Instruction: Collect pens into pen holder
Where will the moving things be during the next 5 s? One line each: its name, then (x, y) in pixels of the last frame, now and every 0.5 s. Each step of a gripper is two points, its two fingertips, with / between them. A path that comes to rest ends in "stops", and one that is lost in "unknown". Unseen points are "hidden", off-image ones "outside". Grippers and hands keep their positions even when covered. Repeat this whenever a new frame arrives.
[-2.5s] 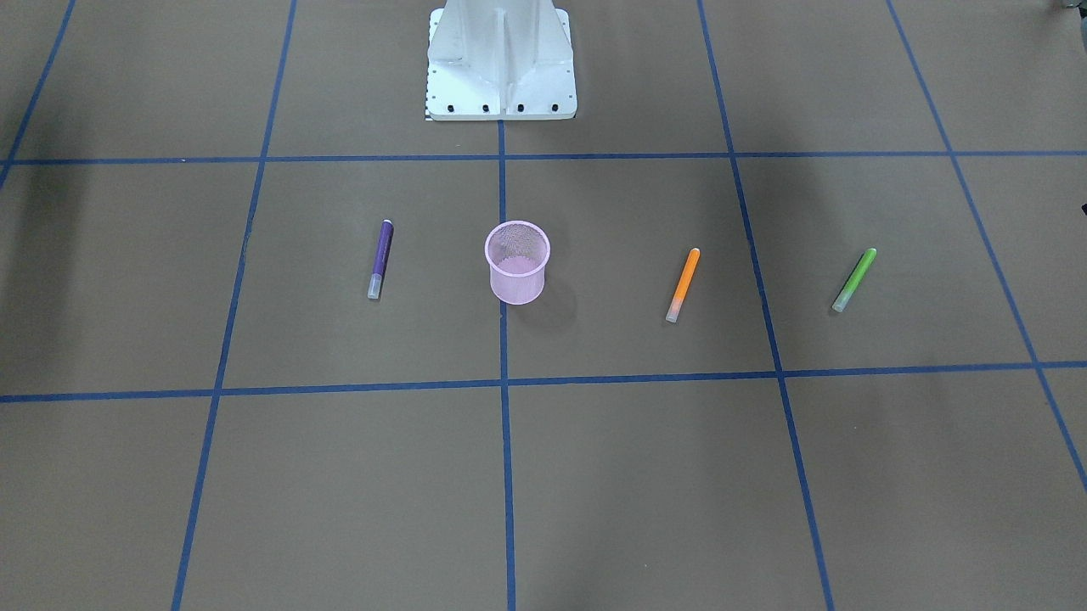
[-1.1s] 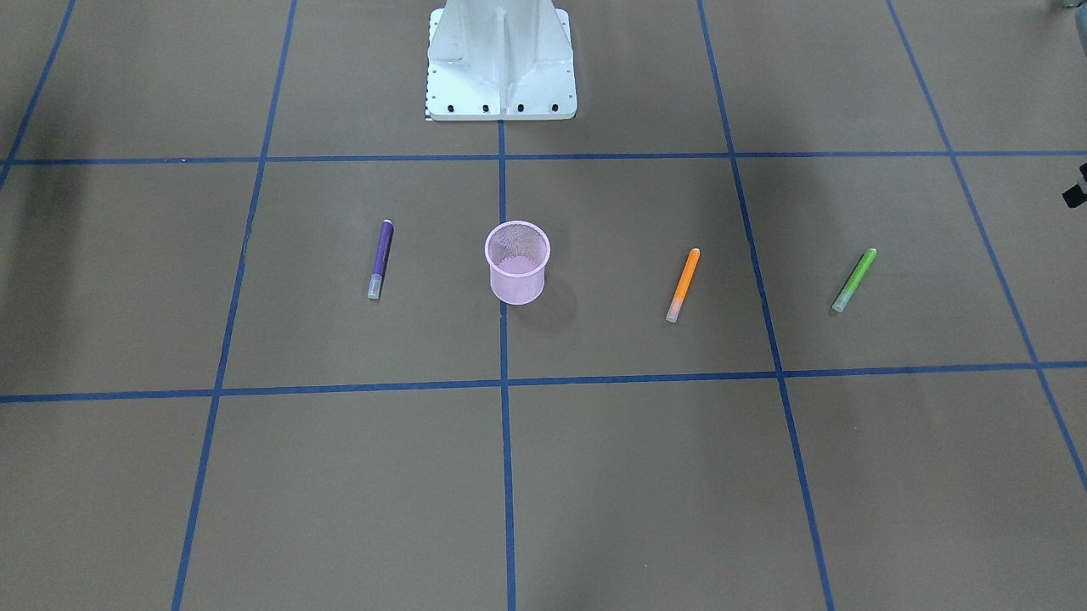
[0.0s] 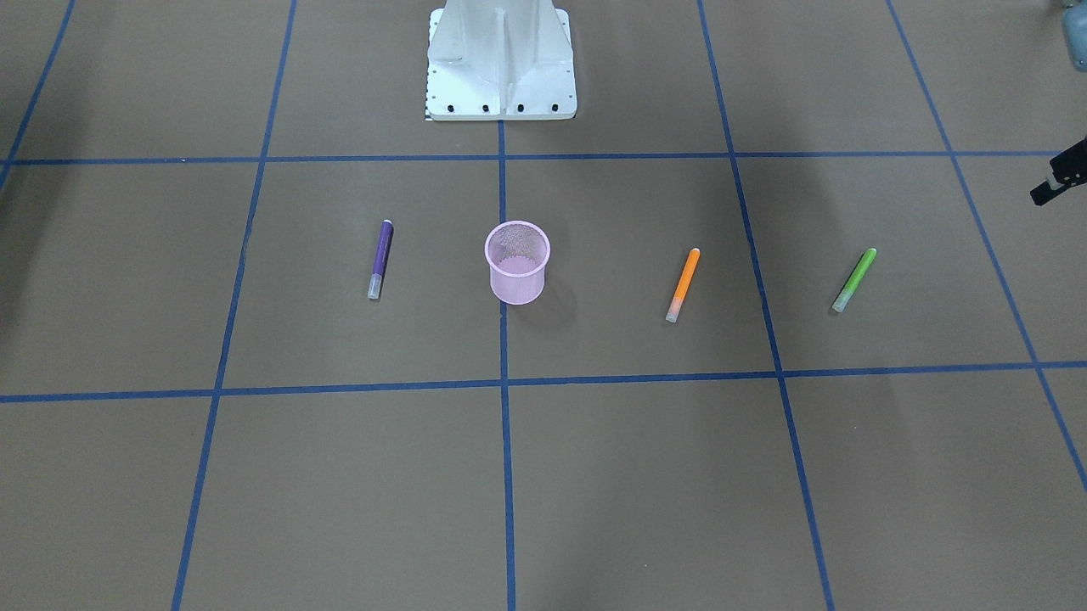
yellow pen: hidden hidden hidden hidden hidden hidden hidden hidden (0, 277) (109, 279) (259, 281)
robot's left gripper: outside/(1035, 201) outside/(1033, 203) (1084, 216)/(1029, 205) (1079, 218)/(1025, 207) (1079, 219)/(1025, 208) (1079, 219)/(1025, 208) (1079, 219)/(1025, 208) (1078, 218)/(1023, 206) (1021, 238)/(966, 219) (896, 259)/(841, 238) (797, 262)/(747, 237)
robot's right gripper: outside outside outside outside outside outside outside outside outside (65, 297)/(53, 299) (252, 294)/(240, 294)

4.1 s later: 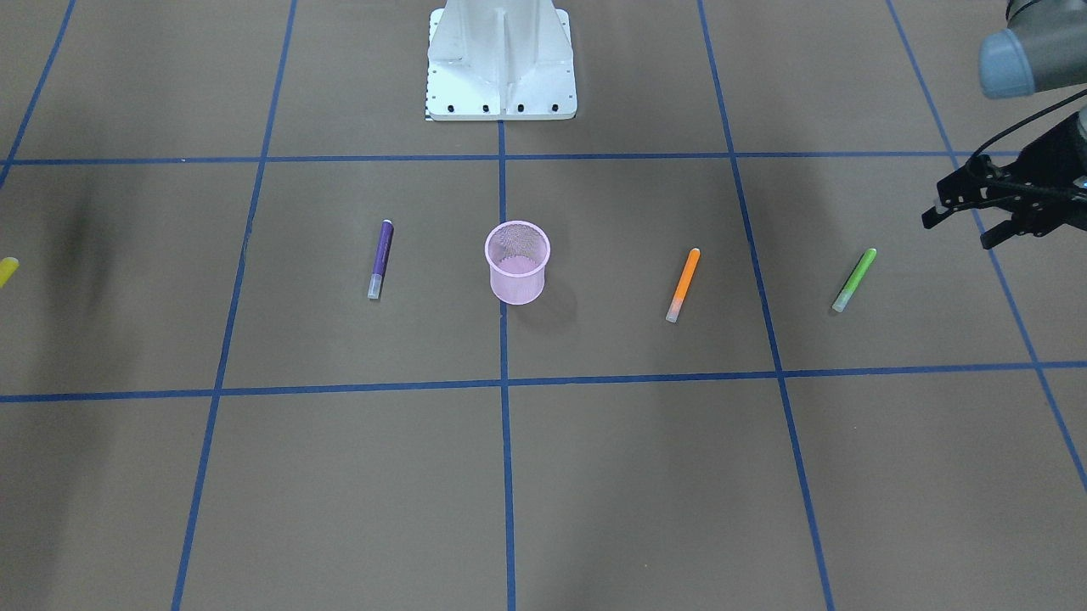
yellow pen: (0, 277) (150, 279) (298, 280) (411, 257) (443, 249) (474, 241) (497, 246) (513, 261) stops
robot's left gripper: (983, 244)/(928, 224) (860, 263)/(806, 241) (791, 266)/(743, 240) (809, 281)/(762, 253) (820, 286)/(772, 258) (836, 291)/(786, 263) (858, 295)/(807, 268) (878, 303)/(830, 277) (870, 302)/(829, 279) (857, 298)/(828, 282) (851, 295)/(833, 284)
robot's right gripper: outside (114, 297)/(101, 298) (297, 291)/(286, 291) (411, 269)/(400, 268) (466, 253)/(455, 251) (487, 249)/(476, 249) (501, 241)/(476, 239) (464, 235)/(411, 232) (380, 259)/(323, 256) (322, 266)/(263, 263) (318, 266)/(259, 263)

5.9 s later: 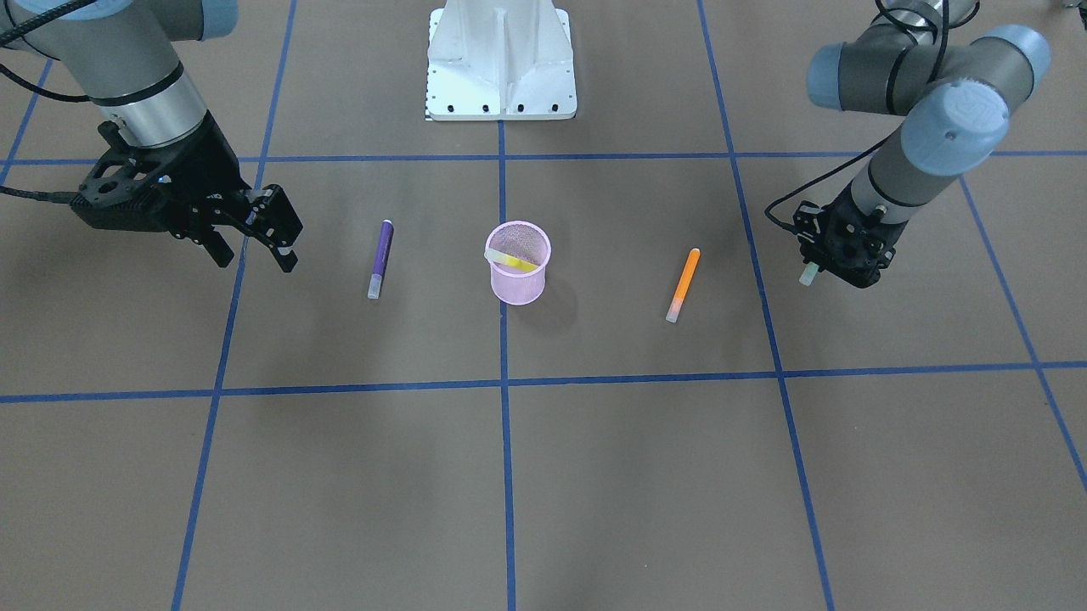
green pen: (822, 251) (705, 240) (588, 229) (524, 232) (509, 248) (512, 255) (526, 256) (529, 260) stops
robot's left gripper: (819, 268)/(809, 262) (713, 262)/(702, 256) (575, 243)/(563, 238) (515, 249)/(502, 246) (503, 270)/(491, 268) (517, 275)/(504, 272) (534, 274)/(522, 272) (533, 271)/(520, 269) (543, 266)/(501, 259) (591, 256)/(523, 245) (665, 256)/(595, 244)
robot's right gripper: (292, 269)/(233, 264) (226, 279)/(165, 275) (174, 286)/(114, 282) (167, 294)/(107, 289) (169, 296)/(107, 290) (170, 298)/(108, 292) (170, 298)/(108, 292) (169, 298)/(108, 292) (169, 298)/(108, 292) (226, 291)/(164, 288) (349, 284)/(291, 280)

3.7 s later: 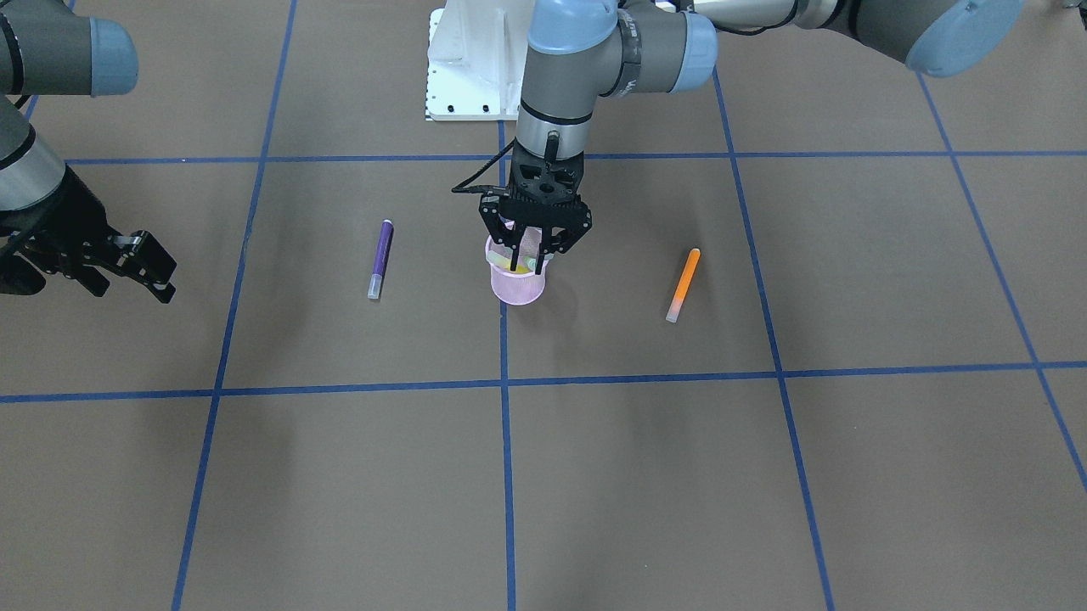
purple pen: (380, 260) (380, 260) (380, 260) (380, 260) (380, 260) (380, 260) (384, 258) (390, 257) (396, 255) (421, 252) (452, 248)
robot's left gripper: (536, 270)/(514, 267) (552, 256)/(494, 245) (632, 259)/(562, 247) (676, 254)/(606, 241) (679, 249)/(609, 234) (680, 247)/(609, 232) (680, 246)/(610, 232) (684, 247)/(614, 233) (696, 244)/(626, 230) (722, 244)/(654, 231) (733, 250)/(667, 239)
robot's right gripper: (169, 298)/(108, 292) (177, 298)/(115, 292) (289, 289)/(227, 285) (366, 276)/(311, 273) (385, 271)/(333, 267) (398, 273)/(357, 270) (394, 270)/(374, 268) (393, 265)/(383, 265) (403, 260)/(392, 259) (426, 261)/(415, 259) (477, 242)/(466, 240)

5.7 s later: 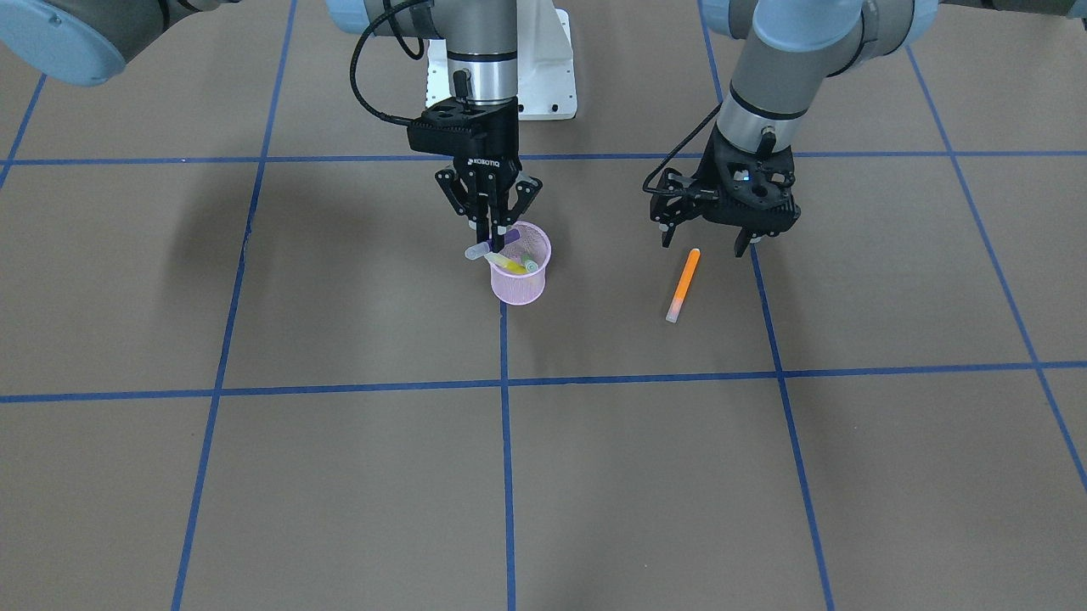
purple pen: (494, 243) (508, 251) (521, 260) stops
robot's left gripper: (734, 252)/(668, 243) (733, 252)/(667, 242) (736, 257)/(671, 249) (735, 268)/(673, 262) (730, 276)/(676, 261) (720, 295)/(673, 276) (709, 301)/(672, 285) (704, 303)/(671, 289) (702, 305)/(672, 292) (700, 303)/(672, 291) (694, 300)/(671, 289)
robot's right gripper: (496, 253)/(485, 251) (499, 252)/(488, 250) (515, 242)/(479, 237) (474, 242)/(424, 236) (362, 268)/(312, 259) (299, 276)/(245, 267) (291, 277)/(235, 267) stops

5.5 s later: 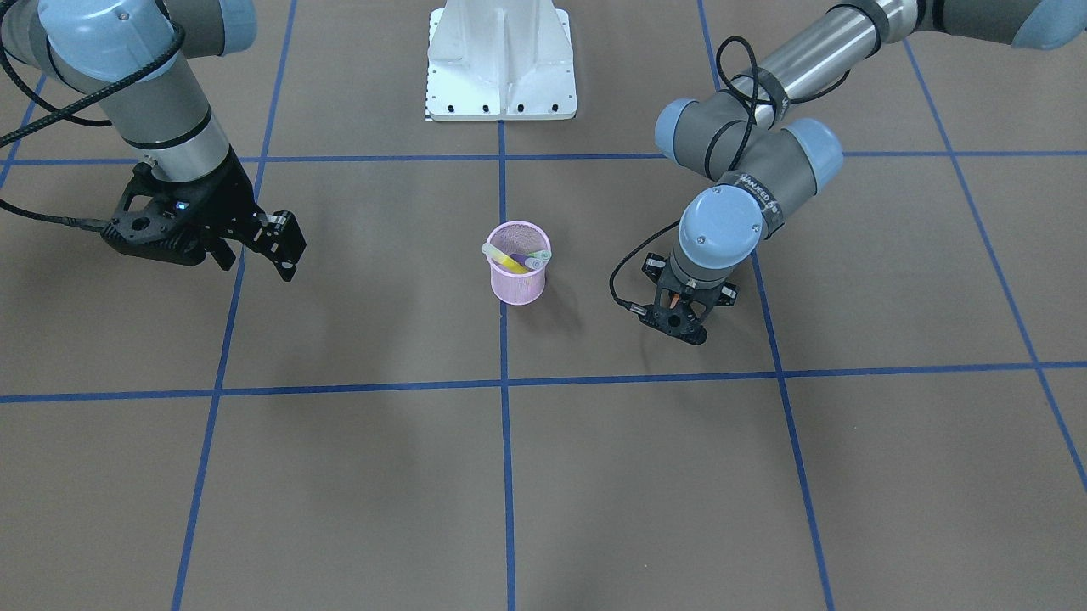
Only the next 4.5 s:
orange pen: (679, 283) (640, 272) (600, 262) (566, 252) (538, 245) (517, 238) (514, 233) (512, 228) (515, 247) (518, 260)
robot's left gripper: (691, 297)/(672, 289) (675, 288)/(666, 284) (616, 279)/(605, 275) (555, 250)/(543, 246) (499, 244)/(487, 239) (522, 251)/(511, 246) (511, 237)/(501, 232) (511, 237)/(501, 232) (526, 240)/(487, 220) (604, 241)/(542, 212)
robot's right gripper: (290, 277)/(234, 267) (287, 278)/(231, 268) (266, 290)/(209, 279) (255, 300)/(198, 288) (257, 310)/(200, 299) (256, 313)/(200, 302) (257, 311)/(201, 300) (257, 310)/(201, 299) (254, 309)/(198, 298) (206, 315)/(148, 304)

